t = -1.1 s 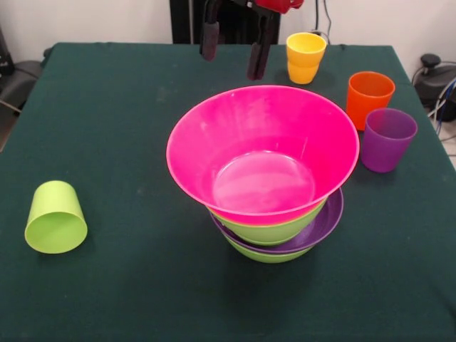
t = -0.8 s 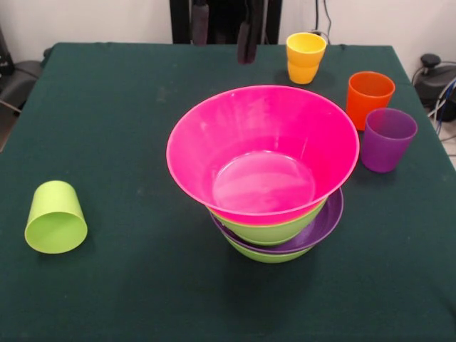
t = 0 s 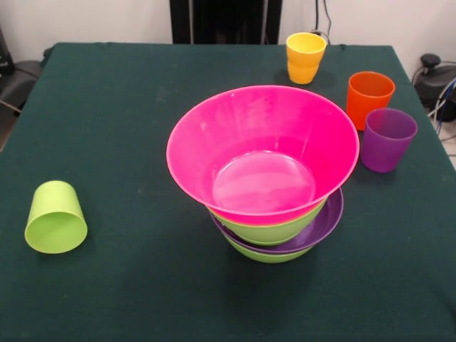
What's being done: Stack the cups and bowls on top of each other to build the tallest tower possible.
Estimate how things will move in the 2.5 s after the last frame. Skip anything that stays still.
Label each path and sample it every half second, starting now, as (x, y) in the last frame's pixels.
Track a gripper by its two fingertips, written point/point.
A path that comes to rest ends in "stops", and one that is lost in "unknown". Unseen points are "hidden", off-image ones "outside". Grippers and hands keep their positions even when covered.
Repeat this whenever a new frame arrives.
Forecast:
gripper: outside (305, 2)/outside (351, 21)/(306, 13) (380, 43)/(338, 34) (388, 63)/(349, 53) (395, 94)/(359, 82)

